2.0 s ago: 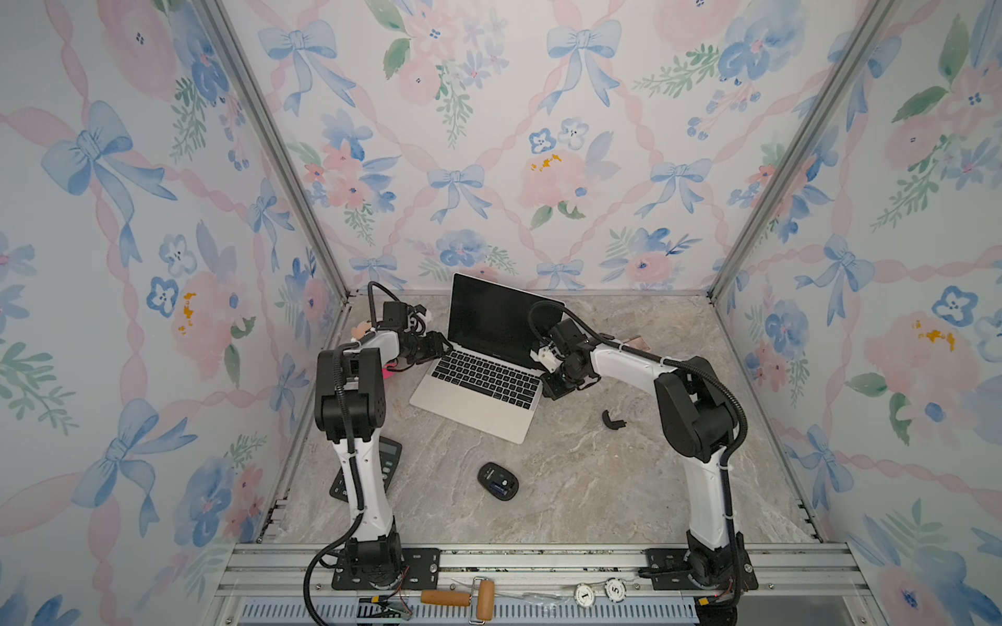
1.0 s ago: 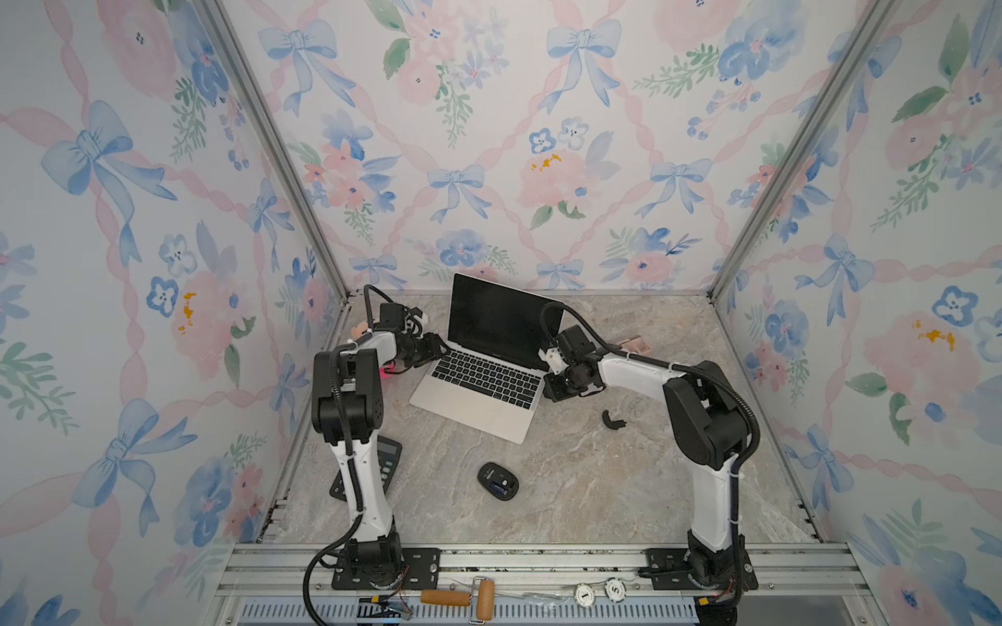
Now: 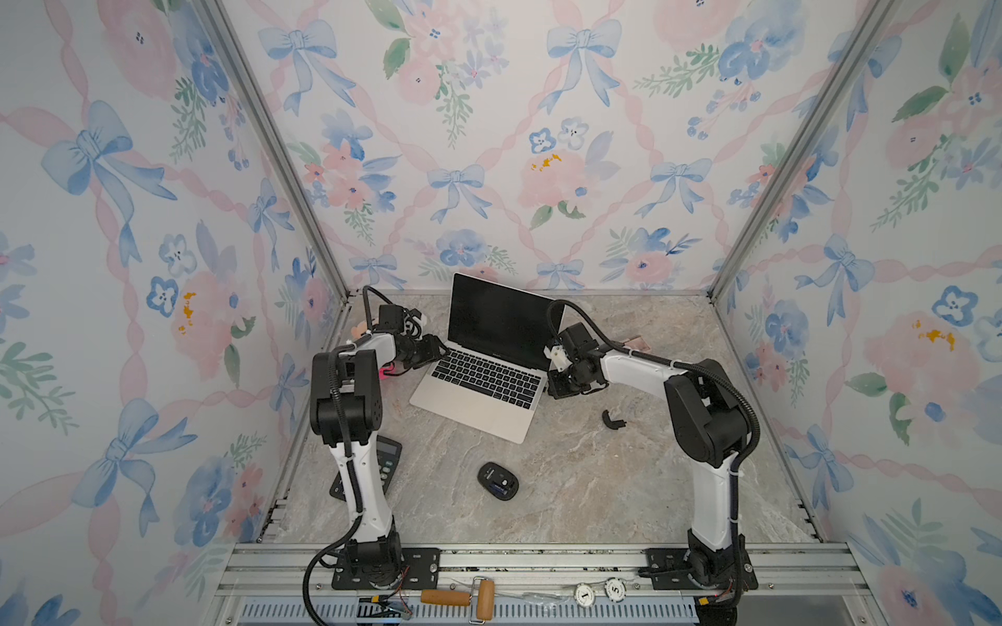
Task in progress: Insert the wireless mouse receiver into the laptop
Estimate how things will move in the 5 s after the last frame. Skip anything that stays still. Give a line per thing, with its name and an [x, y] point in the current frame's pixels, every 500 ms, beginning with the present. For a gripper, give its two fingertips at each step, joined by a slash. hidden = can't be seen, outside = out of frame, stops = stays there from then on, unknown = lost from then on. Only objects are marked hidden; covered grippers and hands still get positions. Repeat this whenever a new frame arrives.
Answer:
black wireless mouse: [498, 480] [498, 480] [498, 480] [498, 480] [498, 480] [499, 480] [512, 472] [541, 454] [543, 447] [546, 440] [549, 430]
robot's left gripper: [437, 359]/[450, 354] [430, 368]/[445, 361] [426, 373]/[445, 368] [494, 413]/[506, 454] [499, 456]/[492, 500] [505, 465]/[499, 496] [521, 460]/[521, 484] [548, 443]/[555, 464] [560, 435]/[568, 456] [552, 421]/[565, 452] [538, 418]/[552, 453]
robot's right gripper: [548, 393]/[552, 392] [550, 391]/[553, 391] [560, 398]/[570, 395] [569, 437]/[584, 433] [597, 440]/[616, 440] [596, 441]/[616, 442] [594, 434]/[614, 438] [568, 442]/[586, 450] [556, 439]/[573, 449] [553, 435]/[560, 439] [551, 424]/[557, 428]

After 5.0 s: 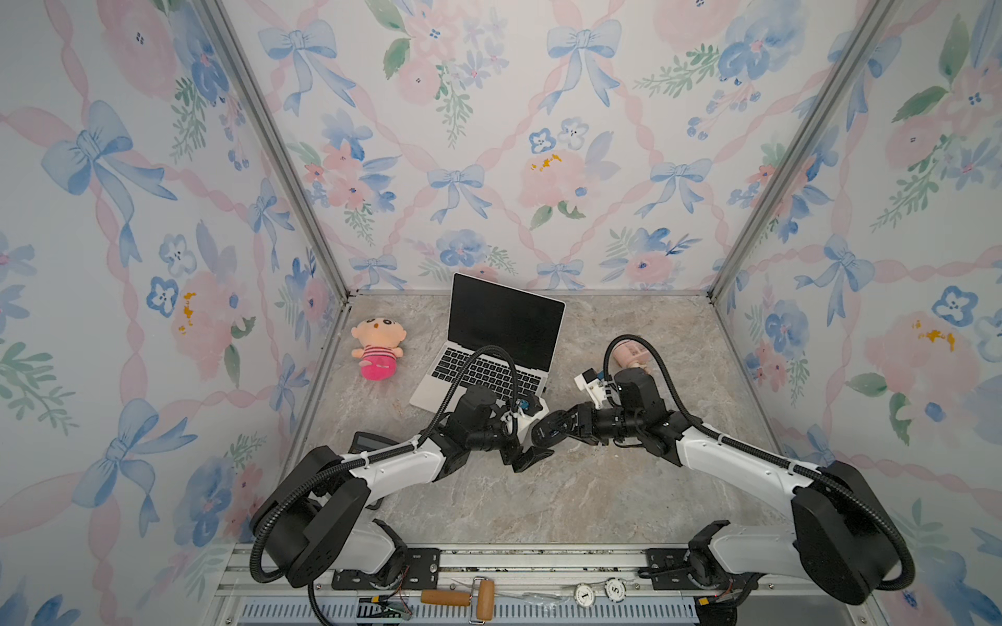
black wireless mouse: [549, 429] [545, 429] [542, 432] [538, 439] [537, 445] [536, 446] [537, 441] [543, 436] stops
black mouse battery cover: hidden hidden hidden [612, 421] [612, 421] [612, 421] [604, 414] [582, 415] [560, 412] stops
robot's left gripper: [539, 418]/[552, 453] [546, 424]/[554, 445] [541, 422]/[550, 444] [533, 433]/[543, 453] [530, 438]/[540, 460] [528, 439]/[538, 461] [529, 434]/[539, 456] [535, 427]/[545, 449] stops
robot's right gripper: [551, 424]/[557, 428] [548, 426]/[553, 429] [559, 404]/[573, 411] [588, 410]/[607, 408] [597, 419]/[612, 416] [602, 420]/[607, 418] [600, 407]/[601, 407] [580, 407]/[581, 407] [558, 410]/[558, 410] stops

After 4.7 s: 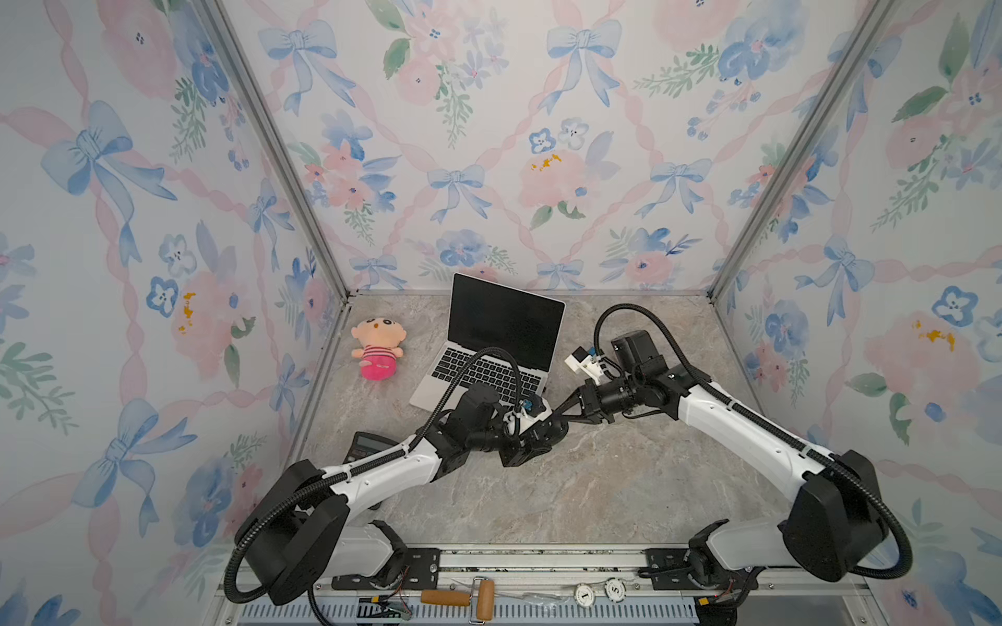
robot's right gripper: [555, 415]/[555, 416] [557, 415]/[560, 416] [559, 415]/[564, 417] [561, 411]/[576, 412] [550, 417]/[570, 414] [547, 423]/[567, 418] [549, 423]/[566, 418] [548, 422]/[566, 418] [550, 418]/[567, 414] [543, 422]/[562, 417] [544, 400]/[567, 397]

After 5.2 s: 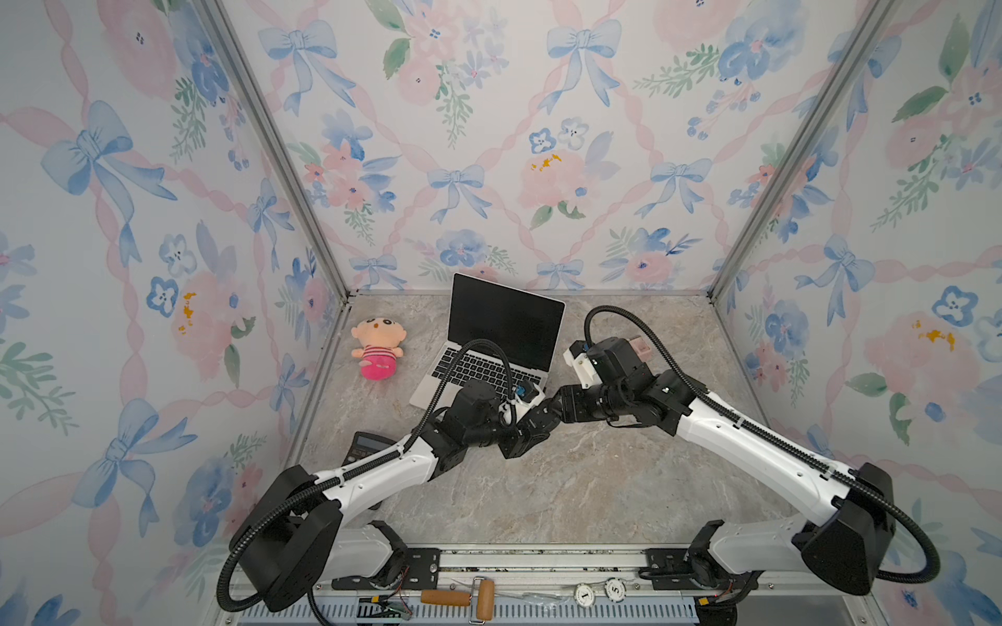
black wireless mouse: [539, 419] [539, 418] [539, 417] [540, 412] [542, 408] [541, 406] [541, 404] [542, 401] [552, 398] [582, 393] [596, 419]
black mouse battery cover: [548, 410] [548, 408] [548, 406] [549, 400] [549, 395] [549, 393] [547, 391] [548, 388] [558, 385] [587, 380] hidden
robot's left gripper: [535, 415]/[547, 434] [535, 414]/[547, 433] [535, 414]/[547, 432] [536, 410]/[549, 428] [538, 406]/[552, 421] [538, 406]/[552, 420] [535, 406]/[551, 418] [538, 401]/[554, 413] [543, 403]/[558, 416] [522, 405]/[549, 429] [493, 417]/[524, 437]
robot's right gripper: [548, 406]/[566, 405] [551, 410]/[561, 409] [543, 414]/[562, 411] [562, 387]/[581, 395] [558, 379]/[569, 390] [552, 384]/[558, 390] [552, 384]/[556, 388] [542, 392]/[559, 404] [542, 398]/[551, 403] [574, 390]/[586, 393] [594, 421]/[606, 418]

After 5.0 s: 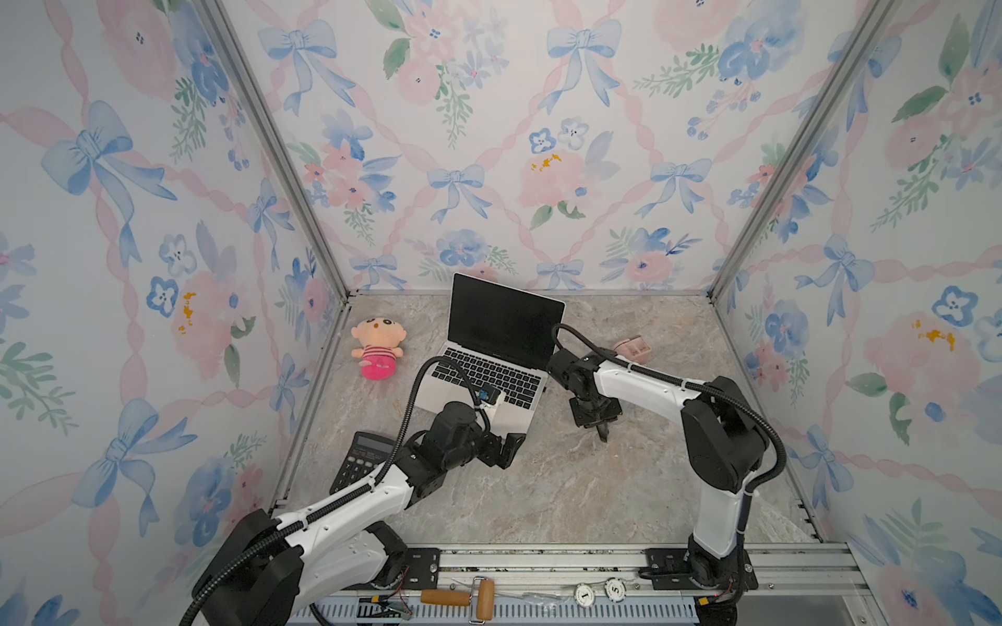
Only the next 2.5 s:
robot's left gripper: [493, 417]/[524, 437] [476, 415]/[509, 430] [427, 398]/[464, 400] [390, 387]/[429, 385] [385, 385]/[423, 382] [393, 382]/[430, 382]
robot's right gripper: [594, 421]/[606, 418] [575, 432]/[598, 422] [601, 391]/[638, 383] [662, 398]/[704, 403] [664, 385]/[703, 393] [655, 375]/[693, 381]

